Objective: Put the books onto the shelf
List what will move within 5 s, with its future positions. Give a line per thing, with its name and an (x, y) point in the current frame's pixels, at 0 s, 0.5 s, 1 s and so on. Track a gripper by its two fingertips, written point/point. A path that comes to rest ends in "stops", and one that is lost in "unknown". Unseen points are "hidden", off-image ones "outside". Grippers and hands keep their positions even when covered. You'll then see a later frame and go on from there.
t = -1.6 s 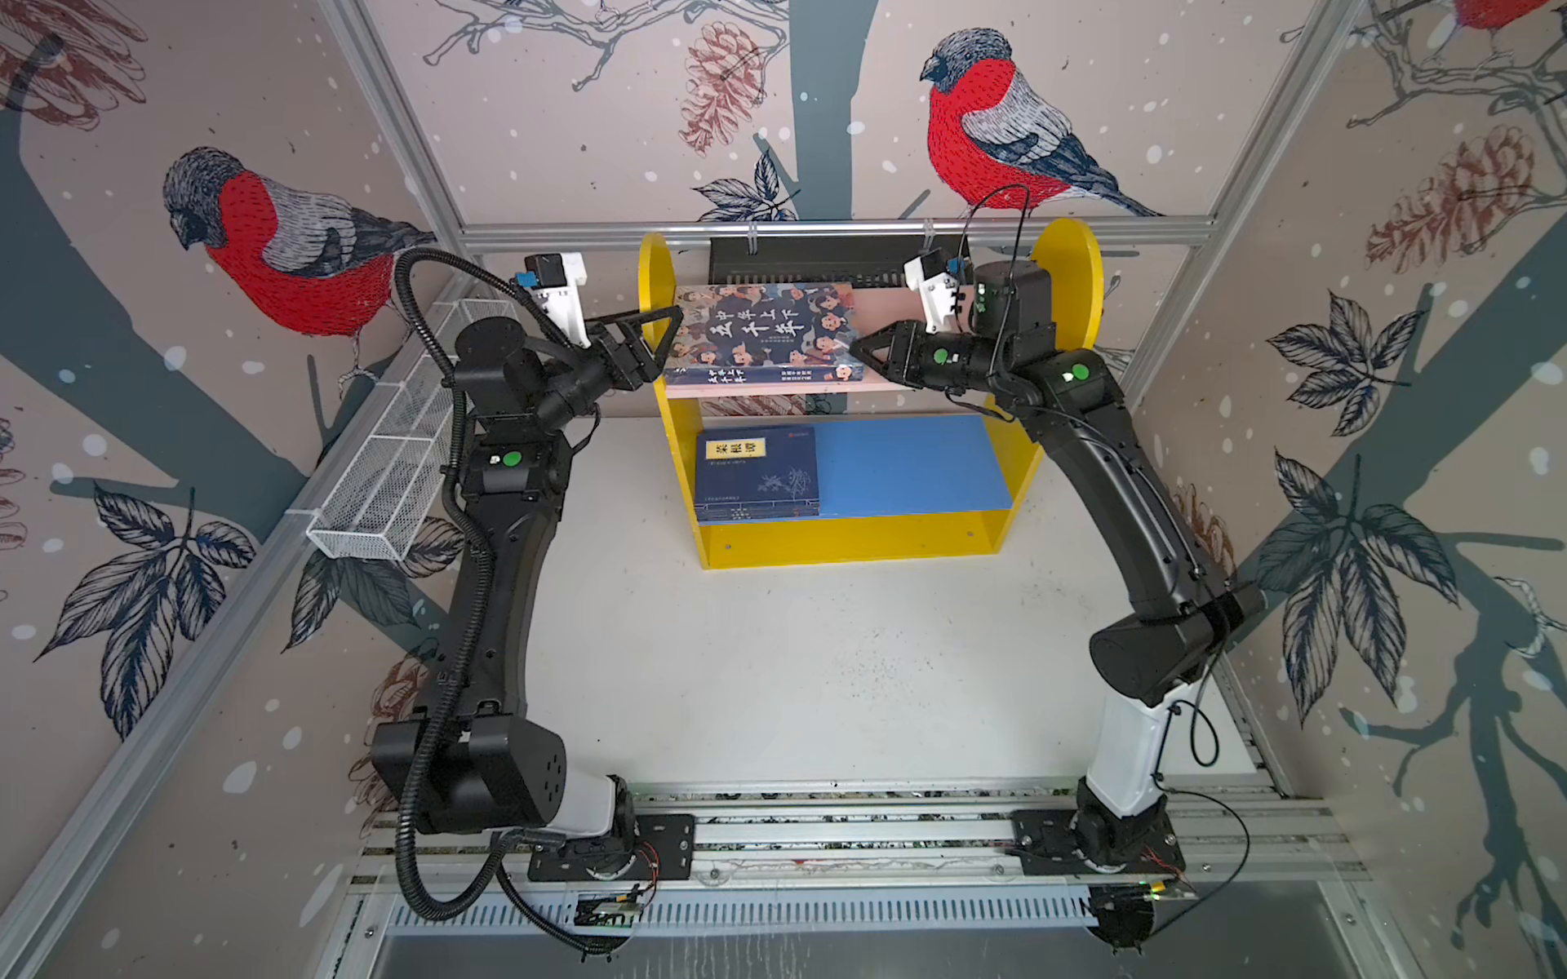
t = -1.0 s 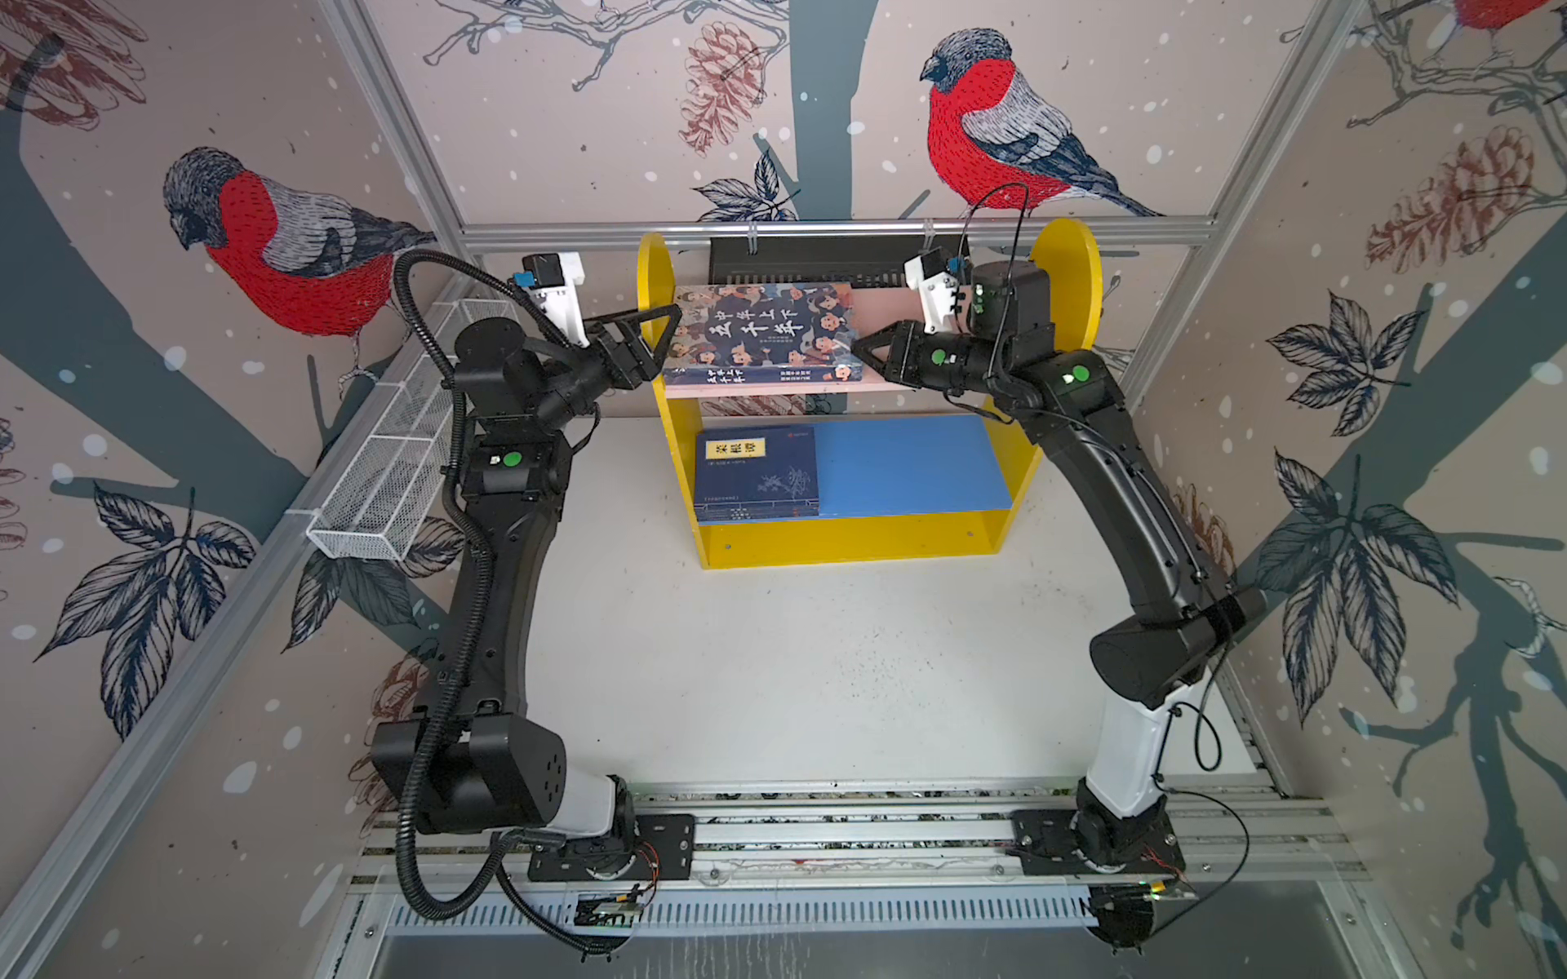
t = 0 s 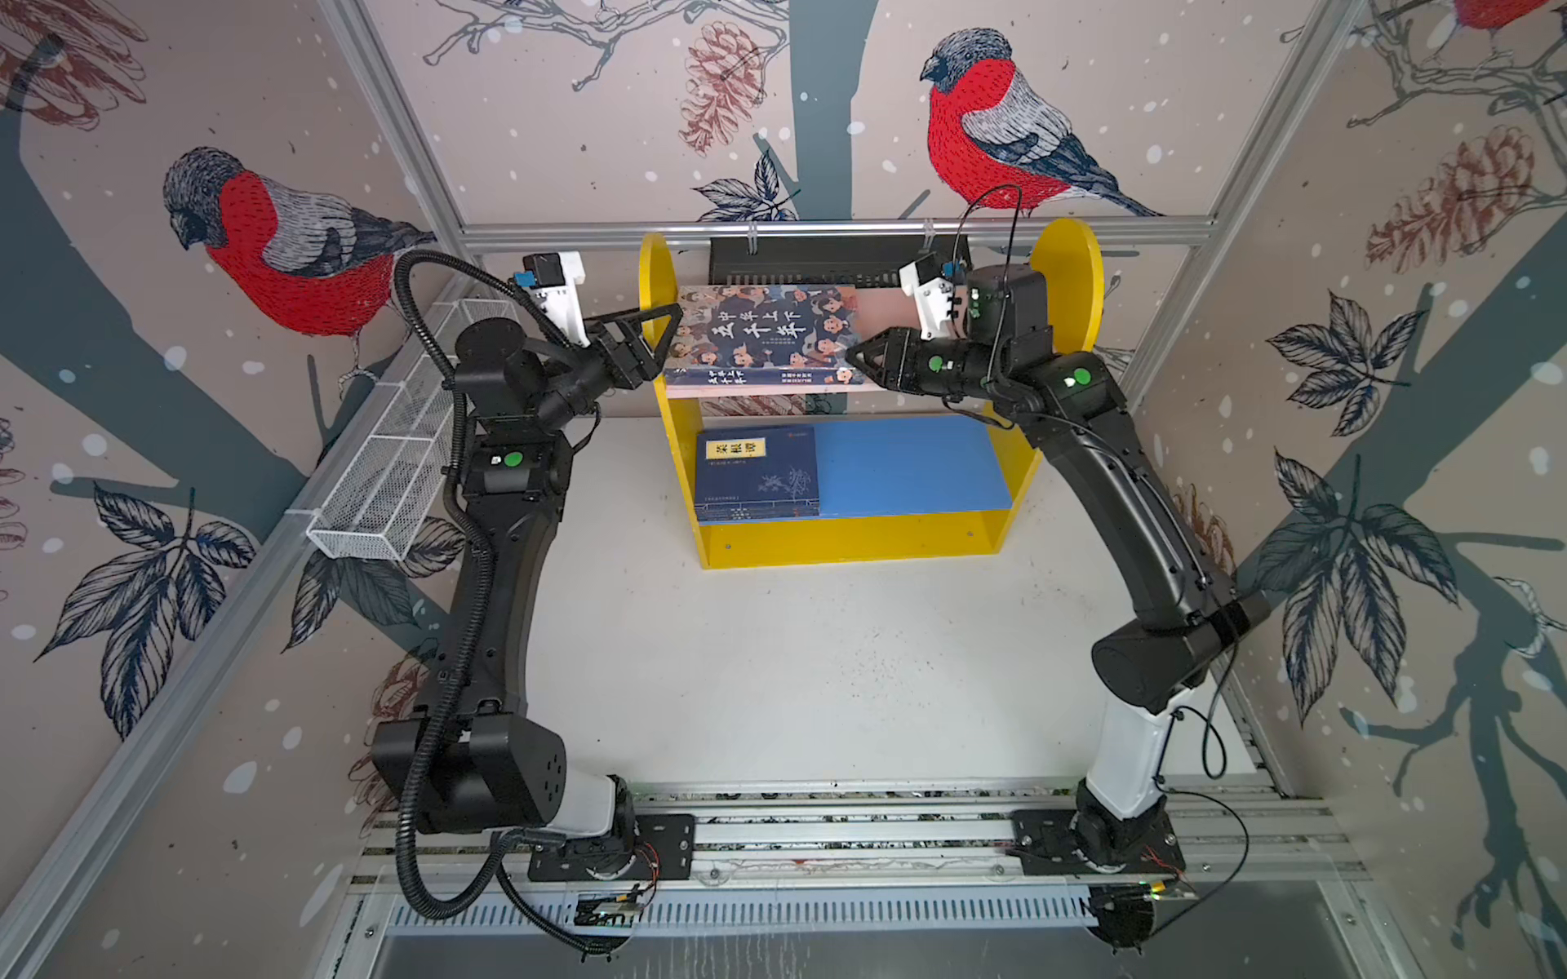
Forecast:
robot's left gripper: (646, 310)/(677, 308) (639, 309)/(678, 312) (624, 412)/(678, 416) (636, 535)/(691, 538) (611, 561)/(667, 555) (603, 570)/(656, 562) (596, 560)/(649, 554) (600, 568)/(654, 567) (612, 582)/(667, 583) (619, 538)/(675, 543) (619, 546)/(676, 549)
robot's right gripper: (845, 356)/(859, 360) (881, 333)/(906, 339) (896, 437)/(925, 427) (906, 521)/(953, 513) (960, 532)/(1021, 538) (991, 538)/(1055, 545) (1066, 559)/(1131, 581) (1070, 556)/(1132, 578) (1058, 540)/(1119, 557) (1040, 541)/(1102, 554) (1040, 541)/(1102, 554)

